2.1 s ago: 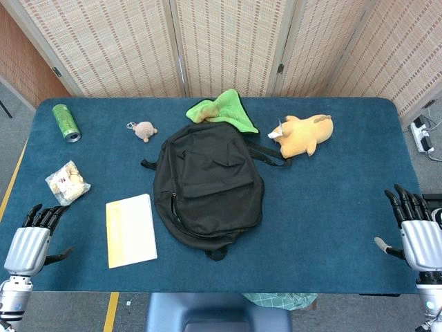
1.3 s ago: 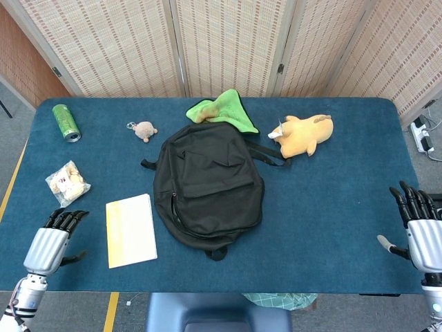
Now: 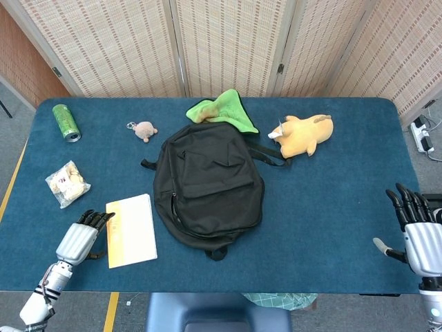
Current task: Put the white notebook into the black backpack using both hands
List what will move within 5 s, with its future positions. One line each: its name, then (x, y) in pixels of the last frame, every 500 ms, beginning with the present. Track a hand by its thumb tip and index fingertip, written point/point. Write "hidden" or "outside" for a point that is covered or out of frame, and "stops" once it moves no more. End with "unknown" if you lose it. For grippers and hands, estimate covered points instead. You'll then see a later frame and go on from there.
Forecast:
white notebook with yellow stripe: (131, 231) (138, 229) (143, 227) (146, 225) (149, 220) (154, 214) (159, 207) (162, 206) (160, 203) (147, 208) (131, 209)
left hand: (106, 253)/(115, 214) (119, 250)/(128, 216) (127, 250)/(137, 215) (132, 248)/(141, 219) (138, 243)/(145, 218) (147, 237)/(154, 218) (155, 230)/(162, 219) (160, 231)/(163, 216) (151, 228)/(152, 223) (133, 229)/(133, 224) (116, 224)/(115, 220)
right hand: (374, 239)/(386, 190) (373, 240)/(385, 191) (374, 241)/(387, 192) (375, 241)/(389, 192) (377, 241)/(391, 193) (378, 241)/(392, 193) (378, 241)/(393, 193) (378, 240)/(394, 192) (377, 241)/(392, 192) (370, 241)/(382, 193) (360, 242)/(369, 193)

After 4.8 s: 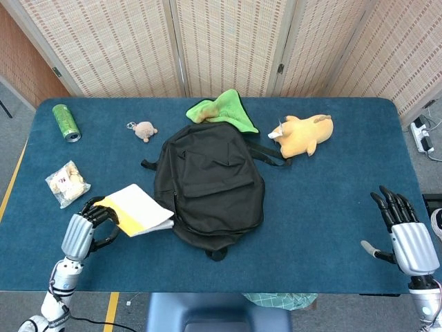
white notebook with yellow stripe: (135, 210) (126, 206) (127, 206) (125, 206) (122, 206) (122, 205) (122, 205) (122, 205) (123, 205) (140, 210) (176, 212)
left hand: (119, 227)/(118, 223) (113, 221)/(110, 216) (109, 221)/(108, 217) (105, 222)/(103, 220) (102, 223)/(100, 220) (102, 222)/(99, 219) (102, 222)/(100, 219) (102, 222)/(100, 219) (103, 222)/(101, 219) (120, 228)/(118, 224) (158, 233)/(161, 228)
right hand: (362, 242)/(371, 193) (358, 242)/(367, 193) (330, 246)/(330, 197) (279, 244)/(269, 205) (233, 239)/(220, 210) (218, 234)/(208, 209) (219, 221)/(214, 206) (217, 224)/(212, 209) (217, 213)/(213, 204) (214, 190)/(211, 182) (207, 168)/(205, 159)

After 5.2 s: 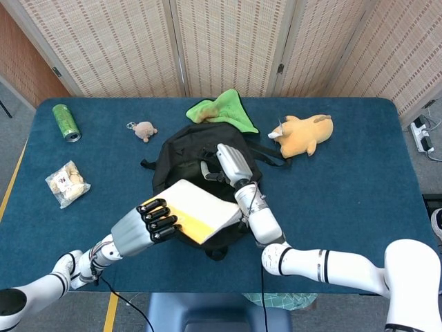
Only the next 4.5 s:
white notebook with yellow stripe: (192, 211) (222, 219) (215, 204) (216, 197) (214, 187) (211, 181) (208, 178) (209, 179) (210, 181) hidden
left hand: (175, 233)/(181, 228) (205, 225)/(209, 221) (198, 207)/(201, 201) (202, 206)/(205, 201) (203, 196)/(206, 189) (200, 189)/(203, 181) (197, 185)/(198, 177) (196, 190)/(198, 182) (186, 214)/(188, 205) (140, 231)/(144, 209)
right hand: (202, 162)/(202, 153) (198, 158)/(194, 151) (193, 160)/(189, 154) (189, 164)/(184, 156) (186, 169)/(182, 161) (187, 171)/(182, 164) (189, 172)/(184, 165) (192, 171)/(188, 164) (195, 177)/(191, 169) (213, 214)/(215, 175)

